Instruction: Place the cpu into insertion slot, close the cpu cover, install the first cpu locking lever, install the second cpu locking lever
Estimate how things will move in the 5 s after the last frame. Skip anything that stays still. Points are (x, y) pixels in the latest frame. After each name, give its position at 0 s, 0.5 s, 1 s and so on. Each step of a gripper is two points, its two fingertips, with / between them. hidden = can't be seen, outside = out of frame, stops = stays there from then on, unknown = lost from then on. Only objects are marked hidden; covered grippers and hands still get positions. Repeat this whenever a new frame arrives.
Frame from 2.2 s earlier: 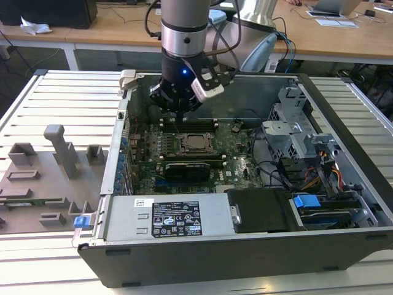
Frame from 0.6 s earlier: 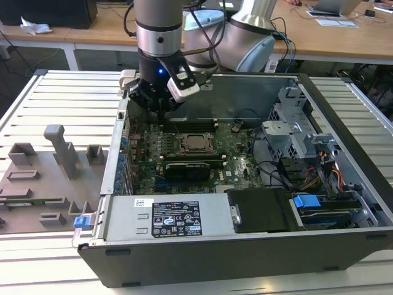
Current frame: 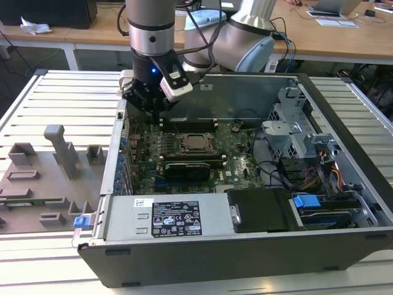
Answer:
first metal cpu locking lever: (176, 128) (174, 128) (174, 128) (174, 128) (174, 128) (175, 127) (177, 126) (185, 127) (190, 127) stops
gripper: (158, 123)/(157, 123) (154, 123)/(154, 123) (154, 121)/(154, 121) (158, 121)/(158, 121) (162, 118)/(162, 118) (169, 118)/(169, 118) (175, 118)/(175, 118) (179, 118)/(179, 118) (183, 118)/(183, 118) (183, 120)/(183, 120) (183, 123)/(182, 123)

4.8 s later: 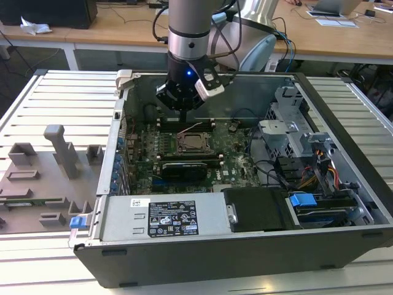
gripper: (183, 121)/(183, 121) (183, 124)/(182, 124) (182, 127)/(182, 127) (182, 130)/(182, 130) (182, 129)/(182, 129) (185, 128)/(185, 128) (189, 128)/(189, 128) (194, 129)/(194, 129) (197, 130)/(197, 130) stops

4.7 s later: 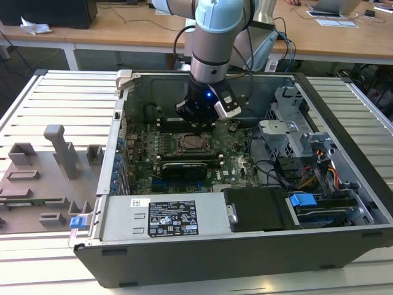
gripper: (198, 133)/(197, 133) (199, 133)/(199, 133) (199, 131)/(199, 131) (200, 131)/(199, 131) (200, 133)/(200, 133) (200, 135)/(200, 135) (201, 135)/(200, 135) (201, 129)/(201, 129) (202, 124)/(202, 124) (202, 121)/(202, 121) (203, 117)/(202, 117)

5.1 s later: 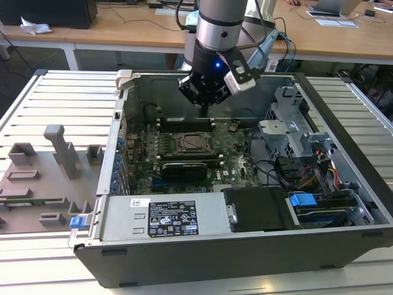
gripper: (203, 117)/(202, 117) (203, 112)/(203, 112) (203, 112)/(203, 112) (203, 112)/(203, 112) (203, 113)/(203, 113) (204, 117)/(204, 117) (205, 122)/(204, 122) (205, 125)/(204, 125) (205, 128)/(204, 128) (204, 131)/(204, 131) (205, 135)/(204, 135)

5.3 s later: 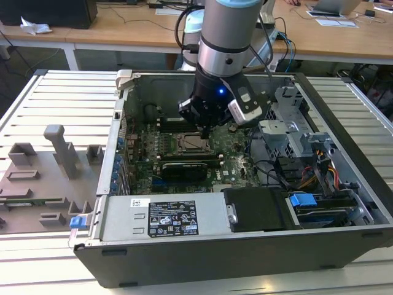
gripper: (204, 137)/(204, 137) (204, 137)/(203, 137) (203, 141)/(203, 141) (201, 145)/(200, 145) (193, 147)/(192, 147) (186, 149)/(186, 149) (181, 152)/(181, 152) (177, 153)/(177, 153) stops

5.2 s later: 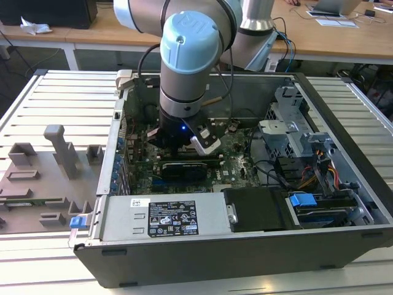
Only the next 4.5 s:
gripper: (174, 153)/(174, 153) (174, 153)/(174, 154) (175, 150)/(174, 150) (179, 146)/(179, 146) (186, 144)/(186, 144) (195, 143)/(194, 143) (197, 148)/(197, 148) (203, 149)/(203, 149) (206, 148)/(205, 148) (207, 142)/(206, 142)

